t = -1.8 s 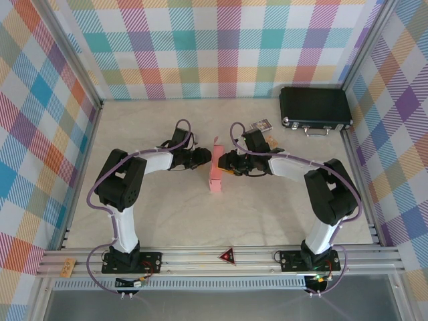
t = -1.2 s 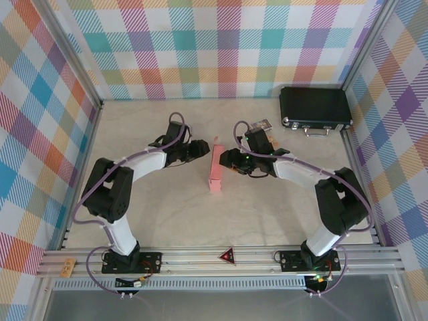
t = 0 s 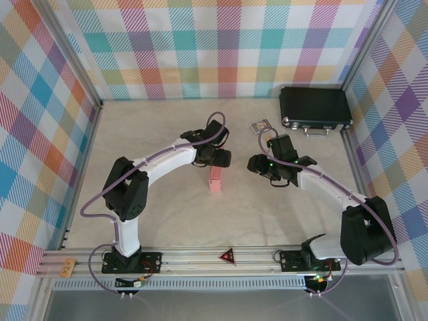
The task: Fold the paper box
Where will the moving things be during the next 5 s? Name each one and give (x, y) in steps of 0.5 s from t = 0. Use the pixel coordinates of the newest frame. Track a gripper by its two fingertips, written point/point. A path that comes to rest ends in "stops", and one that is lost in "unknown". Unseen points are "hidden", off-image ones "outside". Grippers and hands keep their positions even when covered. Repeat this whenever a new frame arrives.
robot's left gripper: (208, 159)/(225, 161) (212, 159)/(223, 164) (212, 157)/(220, 164) (216, 156)/(221, 166) (220, 158)/(221, 169) (225, 158)/(224, 169) (226, 154)/(225, 170) (224, 146)/(226, 167) (196, 127)/(212, 141) (171, 137)/(191, 136) (185, 147)/(199, 144)
robot's right gripper: (251, 166)/(261, 170) (251, 166)/(262, 170) (252, 167)/(263, 171) (253, 168)/(263, 173) (256, 169)/(266, 174) (258, 170)/(269, 175) (258, 171)/(269, 176) (258, 172)/(270, 176) (261, 162)/(274, 164) (254, 149)/(266, 150) (246, 152)/(256, 153)

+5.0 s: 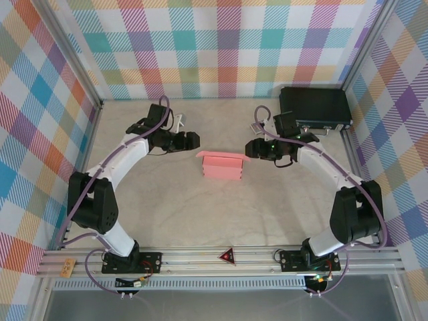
robot's left gripper: (185, 147)/(199, 144) (195, 152)/(205, 150) (199, 153)/(208, 152) (202, 154)/(208, 153) (200, 156)/(208, 155) (201, 158)/(207, 157) (204, 159)/(206, 158) stops
robot's right gripper: (246, 152)/(255, 153) (245, 156)/(252, 157) (244, 156)/(251, 157) (244, 157)/(249, 158) (245, 157)/(250, 158) (246, 158)/(249, 158) (245, 158)/(248, 158) stops

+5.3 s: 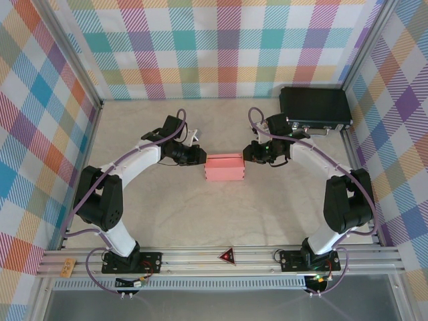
robot's left gripper: (204, 162)/(207, 161) (204, 163)/(207, 163) (204, 164)/(207, 163) (204, 164)/(207, 164) (204, 164)/(208, 164) (203, 166)/(208, 166) (204, 165)/(208, 165) (200, 161)/(208, 161) (194, 150)/(205, 151) (198, 152)/(207, 153) (201, 153)/(207, 154)

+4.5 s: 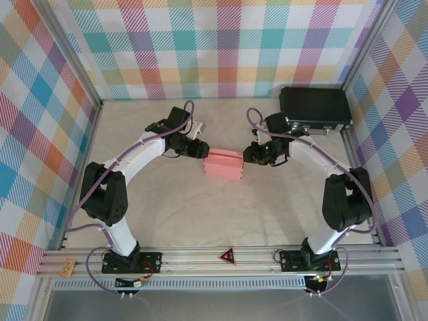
robot's left gripper: (198, 152)/(207, 153) (201, 153)/(207, 154) (202, 157)/(207, 158) (202, 157)/(207, 158) (201, 157)/(207, 158) (201, 157)/(207, 158) (203, 157)/(206, 158) stops

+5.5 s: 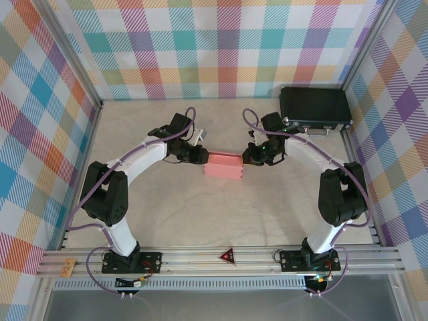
robot's left gripper: (202, 160)/(207, 160) (199, 151)/(206, 152) (201, 152)/(205, 153) (201, 157)/(202, 157) (199, 146)/(205, 146) (202, 149)/(209, 149) (202, 152)/(209, 151) (202, 152)/(209, 151) (201, 154)/(209, 153) stops

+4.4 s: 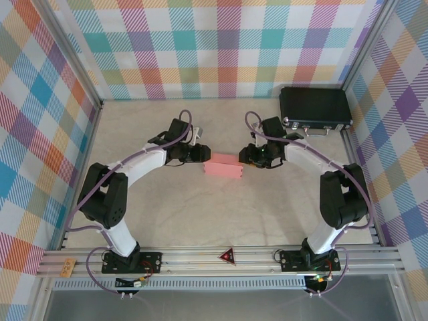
pink paper box: (223, 165) (223, 165) (223, 165) (223, 165) (222, 164) (219, 160) (216, 155) (218, 157) (219, 158) stops
robot's left gripper: (200, 156)/(208, 156) (200, 156)/(208, 155) (190, 147)/(203, 146) (176, 154)/(190, 153) (173, 155)/(188, 154) (171, 155)/(185, 153) (167, 155)/(182, 154) (167, 156)/(181, 154) (143, 158)/(165, 155) (123, 161)/(147, 157) (134, 166)/(156, 163)
robot's right gripper: (240, 161)/(246, 163) (239, 162)/(248, 164) (235, 152)/(246, 147) (229, 166)/(233, 154) (229, 171)/(232, 158) (228, 164)/(229, 155) (225, 161)/(226, 152) (230, 175)/(230, 159) (240, 159)/(251, 145) (282, 153)/(301, 151) (287, 159)/(307, 160)

